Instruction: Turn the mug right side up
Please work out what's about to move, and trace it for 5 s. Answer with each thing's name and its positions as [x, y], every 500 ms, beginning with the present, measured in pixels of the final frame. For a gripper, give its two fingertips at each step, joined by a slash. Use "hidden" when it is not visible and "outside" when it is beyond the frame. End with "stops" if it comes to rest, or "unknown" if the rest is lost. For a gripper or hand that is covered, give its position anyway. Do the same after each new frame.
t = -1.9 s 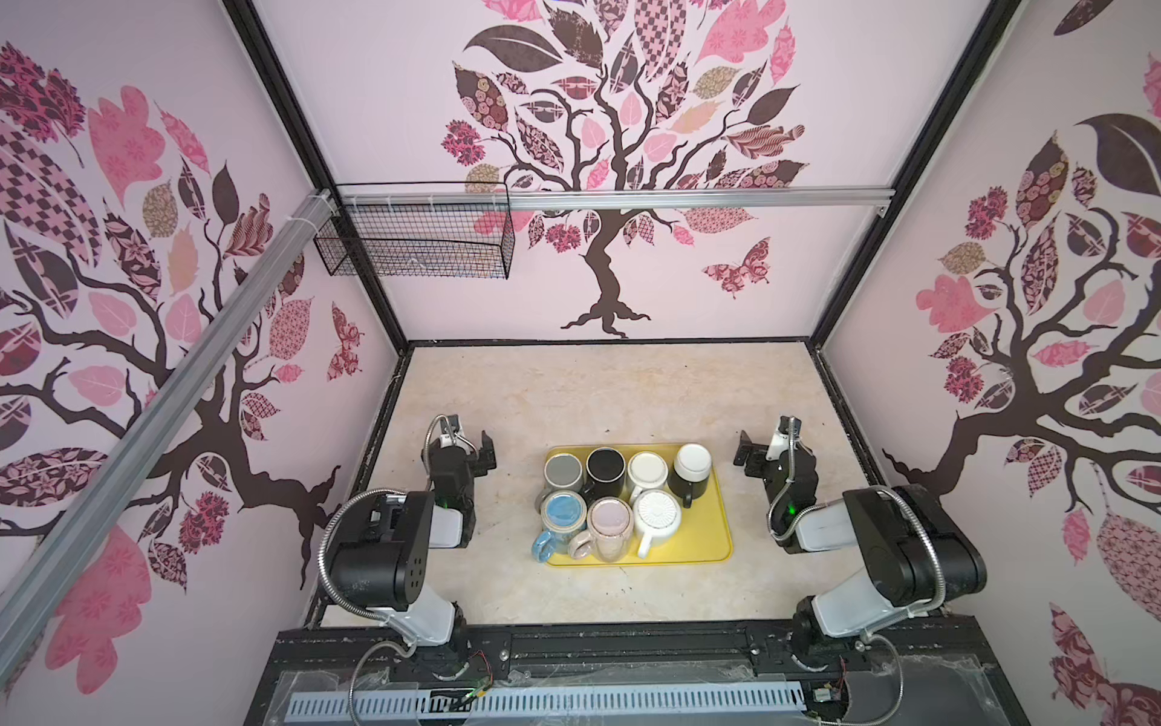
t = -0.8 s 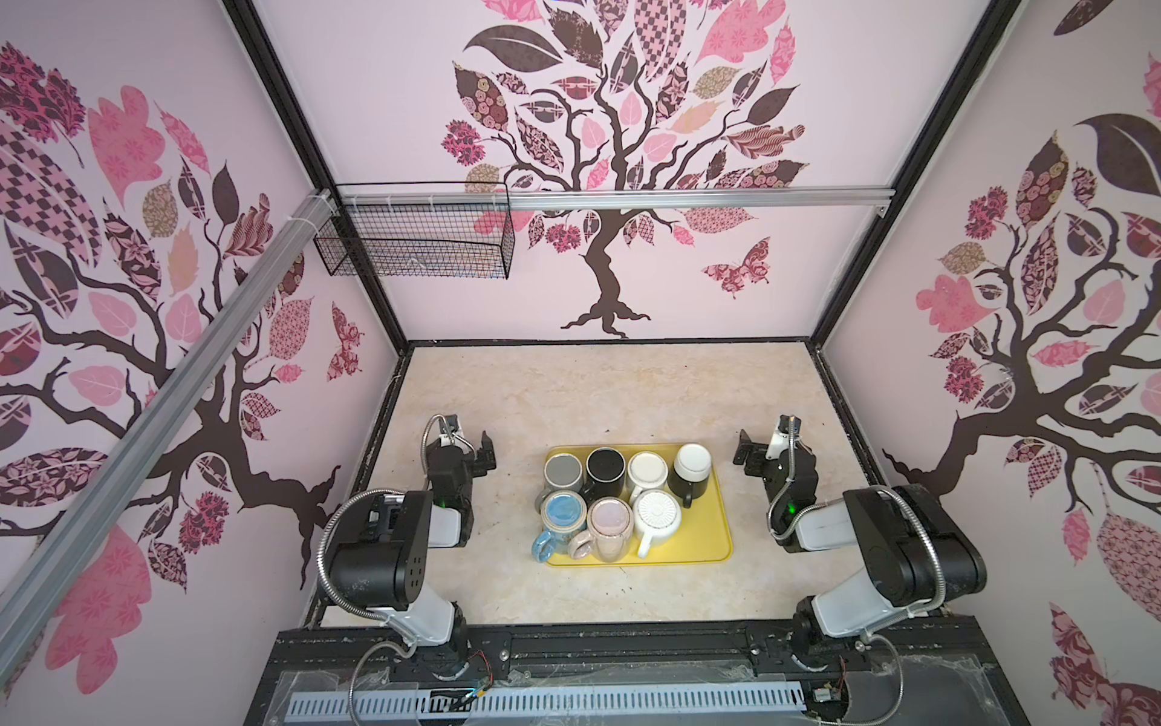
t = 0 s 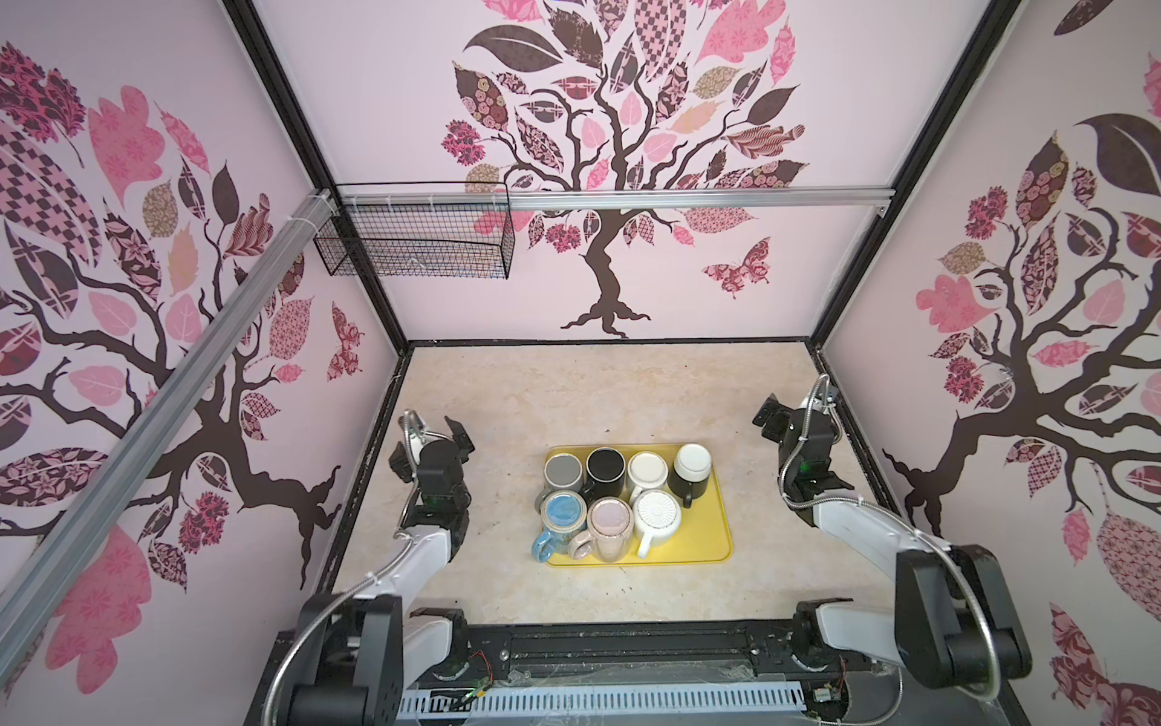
left gripper: [399, 443]/[448, 417] [453, 430]/[497, 414] [503, 468]/[536, 465] [512, 512]/[541, 513] [529, 531]/[558, 542] [532, 536]/[562, 552] [530, 539]/[560, 555] [531, 540]/[559, 554] [536, 542]/[557, 552] [541, 538]/[561, 547] [545, 533]/[564, 542]
right gripper: [771, 394]/[816, 414] [727, 401]/[769, 419] [711, 427]/[730, 453] [703, 438]/[713, 468] stops

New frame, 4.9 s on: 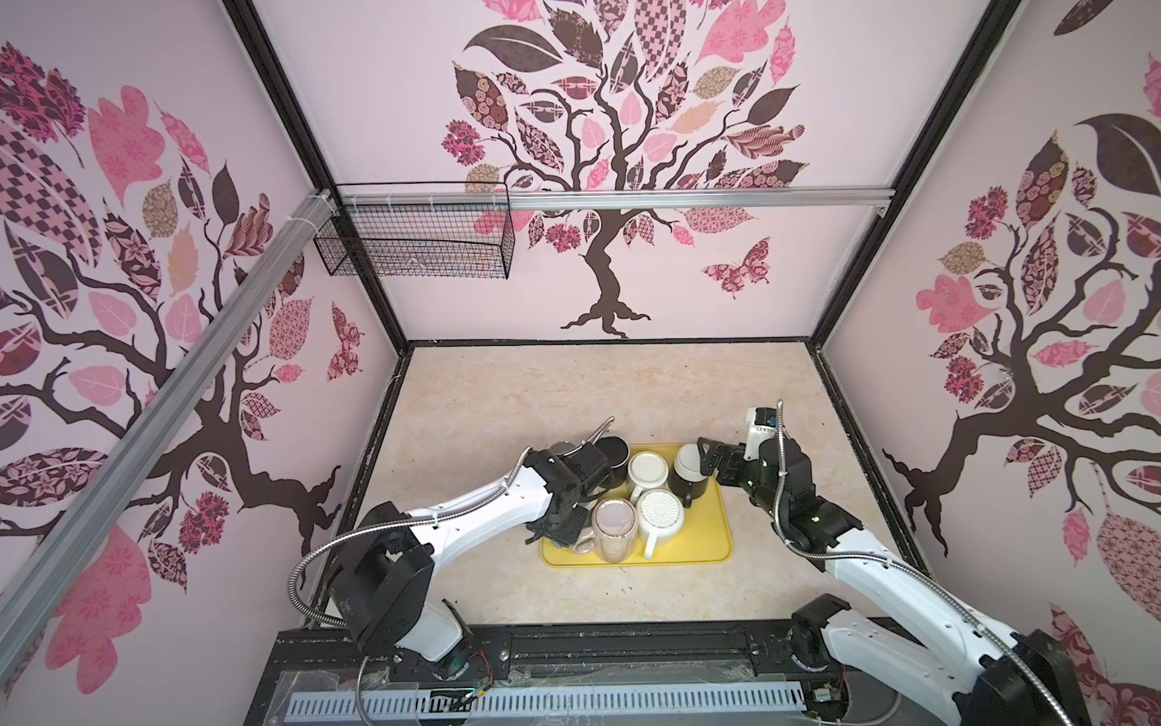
blue butterfly mug: [571, 508] [573, 505] hidden hidden hidden [573, 497] [575, 461] [617, 428] [631, 397] [642, 404] [645, 405]
left gripper: [544, 534]/[564, 543] [548, 530]/[564, 537] [551, 532]/[568, 539] [557, 532]/[571, 537] [561, 534]/[573, 539] [559, 530]/[568, 534] [566, 495]/[575, 497] [602, 457]/[610, 463] [631, 430]/[635, 439] [642, 435]/[645, 442] [645, 437]/[647, 444]
right gripper: [698, 437]/[706, 472] [698, 437]/[706, 472] [698, 437]/[706, 472] [698, 439]/[706, 472] [698, 441]/[706, 474] [697, 443]/[704, 476] [688, 441]/[698, 476] [677, 436]/[677, 465] [662, 439]/[675, 466] [660, 436]/[670, 460] [654, 434]/[666, 457]

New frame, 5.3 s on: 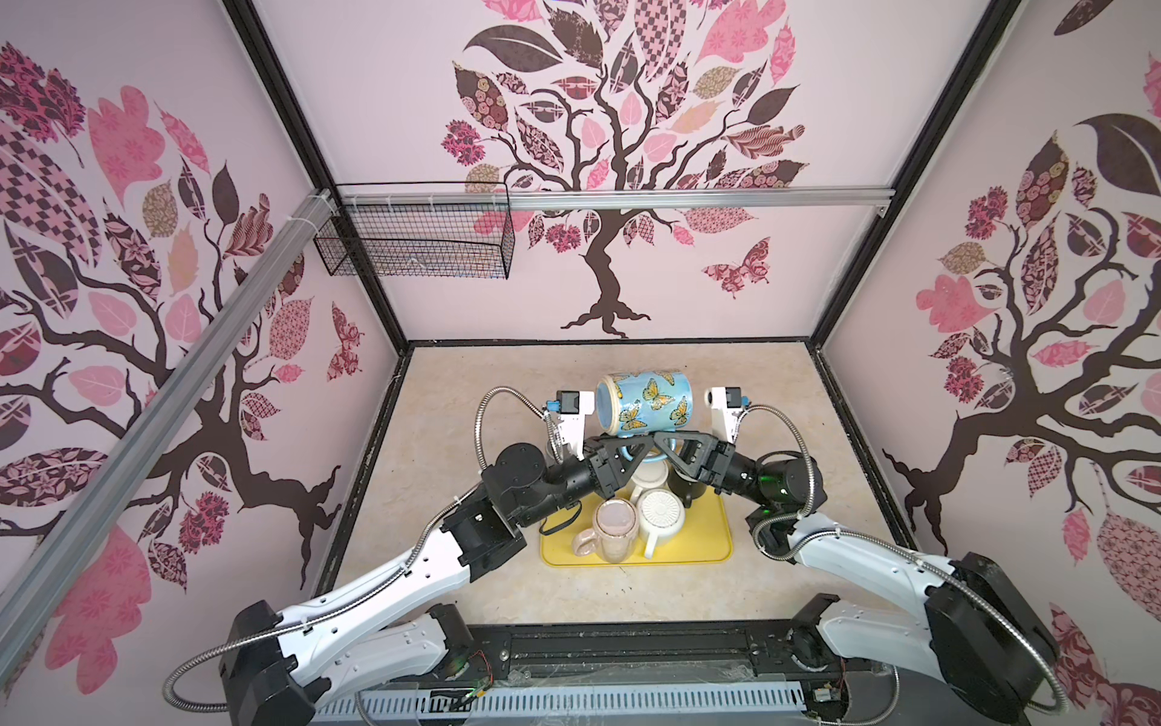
blue butterfly mug: [646, 405] [639, 408] [637, 405] [637, 405] [622, 391] [715, 347] [742, 365] [740, 399] [740, 401] [738, 410] [740, 414]
left gripper: [646, 437]/[648, 445] [628, 437]/[629, 446] [628, 434]/[629, 443] [628, 434]/[629, 443] [599, 468]/[602, 489] [568, 470]/[566, 492] [571, 477]/[570, 501] stops
right gripper: [649, 434]/[664, 456] [646, 436]/[655, 448] [644, 430]/[651, 441] [644, 430]/[650, 438] [630, 413]/[636, 420] [715, 367]/[718, 376] [737, 374]/[742, 381] [737, 410]/[742, 416] [740, 414]/[746, 419] [735, 421]/[742, 427] [733, 421]/[749, 428]

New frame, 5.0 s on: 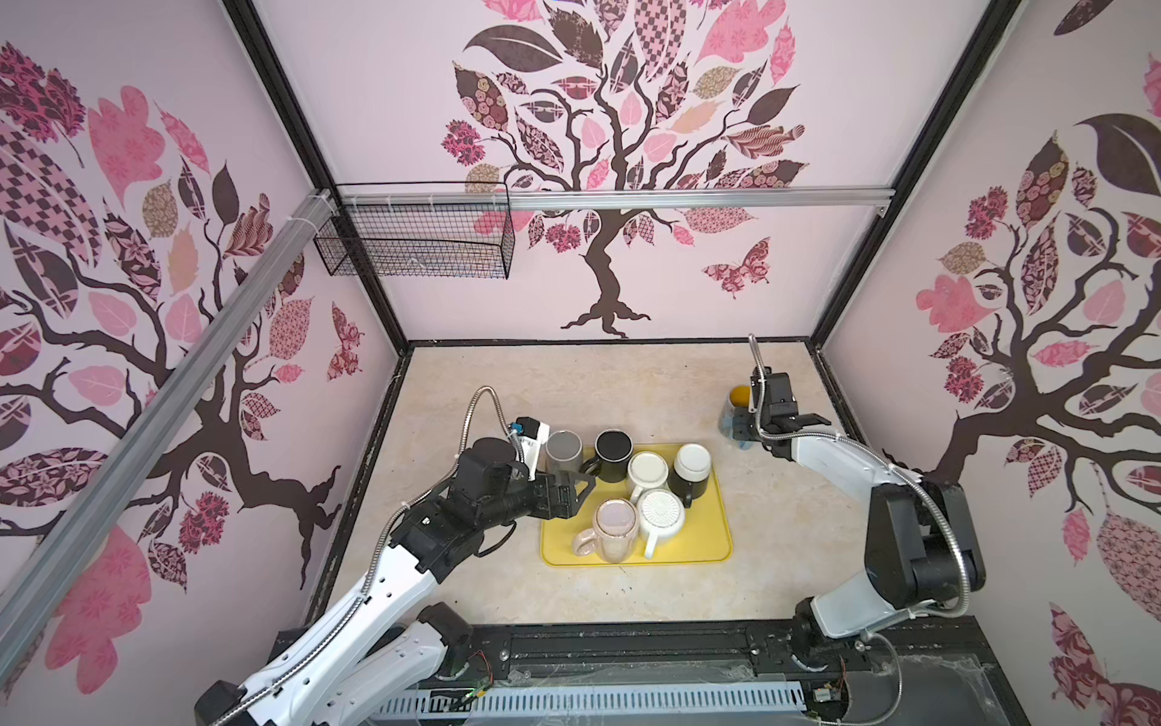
left gripper: [577, 479]/[575, 508] [577, 482]/[574, 512] [577, 484]/[572, 513] [574, 480]/[568, 509] [567, 474]/[565, 503] [558, 472]/[564, 497] [551, 475]/[563, 495] [552, 480]/[563, 494] stops
right gripper: [733, 421]/[749, 428] [724, 400]/[740, 418] [692, 371]/[704, 406] [689, 363]/[703, 395] [685, 387]/[700, 418] [680, 416]/[695, 447] [678, 417]/[694, 448] [677, 416]/[692, 447] [673, 419]/[689, 450] [667, 426]/[685, 456] [661, 433]/[681, 462]

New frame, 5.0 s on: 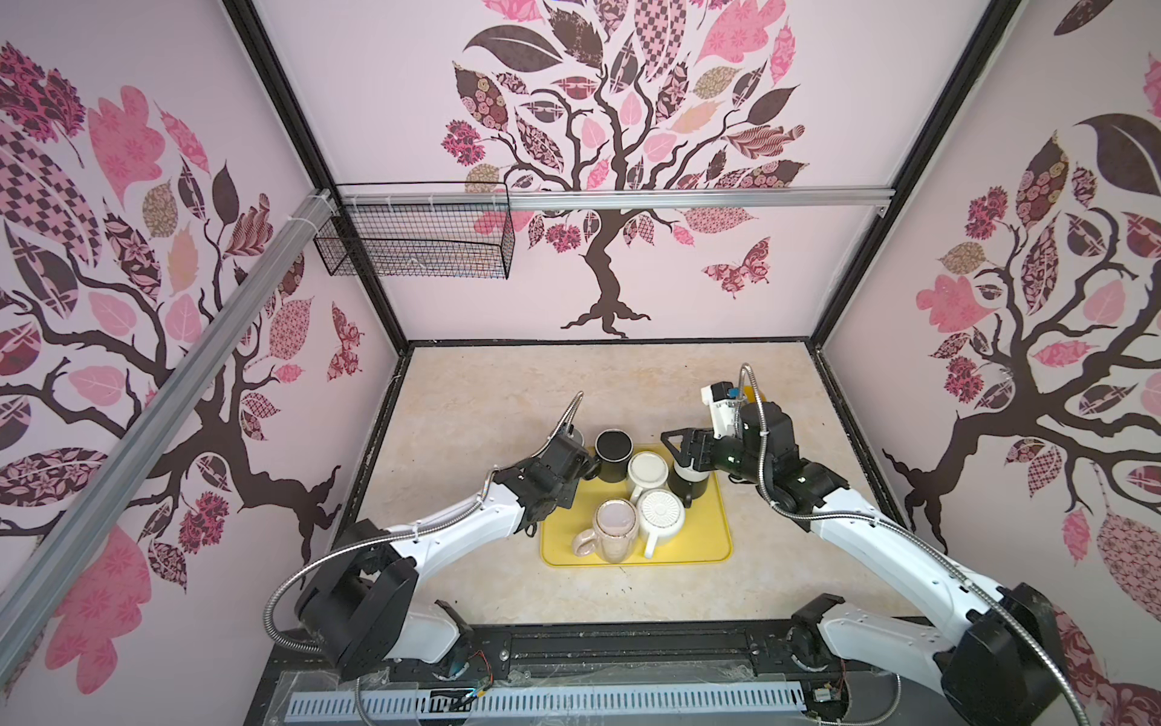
gray mug: [566, 454] [560, 417] [567, 393] [584, 383] [584, 385] [582, 387] [579, 390] [603, 385] [642, 367] [674, 373] [691, 376]
left gripper: [559, 483]/[566, 488] [551, 446]/[557, 452] [566, 418]/[570, 425] [581, 407]/[584, 415] [584, 412]/[586, 419] [584, 416]/[586, 424] [575, 427]/[575, 439] [560, 460]/[550, 492] [550, 476]/[544, 505] [551, 480]/[547, 512] [556, 485]/[552, 518]
right gripper: [660, 434]/[680, 463] [659, 431]/[682, 468] [635, 444]/[662, 480] [609, 446]/[635, 477] [599, 428]/[617, 457] [590, 415]/[600, 440] [586, 416]/[594, 431] [608, 409]/[613, 417] [646, 392]/[651, 399] [667, 388]/[674, 393] [682, 389]/[690, 394]

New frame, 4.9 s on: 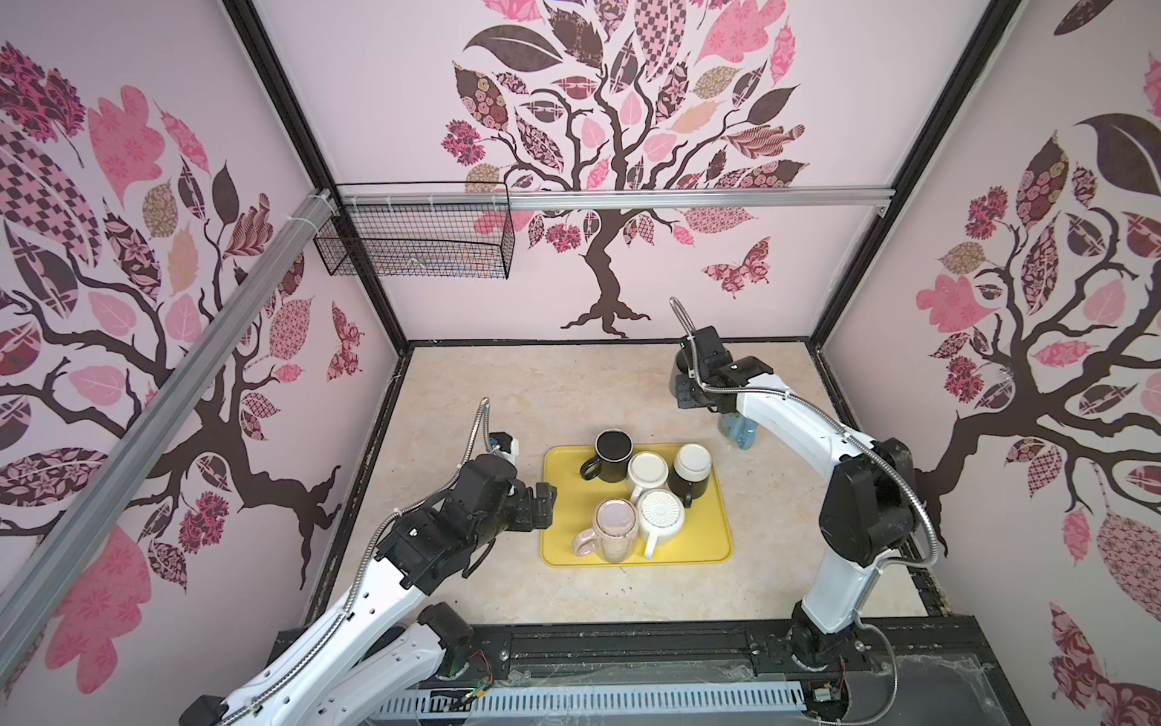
gray mug: [689, 374] [697, 384] [697, 395] [699, 403] [702, 411] stops
left gripper: [555, 485]/[551, 517] [560, 486]/[556, 519] [564, 486]/[559, 519] [565, 486]/[559, 519] [567, 486]/[560, 519] [568, 486]/[561, 519] [568, 486]/[561, 519] [570, 486]/[562, 519] [583, 515]/[573, 547] [596, 533]/[582, 565] [606, 535]/[590, 568]
right gripper: [680, 387]/[688, 392] [688, 396]/[695, 402] [691, 406]/[698, 411] [695, 413]/[702, 418] [700, 420]/[707, 425] [701, 422]/[712, 427] [702, 416]/[718, 423] [708, 403]/[727, 416] [689, 423]/[705, 450] [678, 438]/[690, 474] [675, 445]/[689, 483]

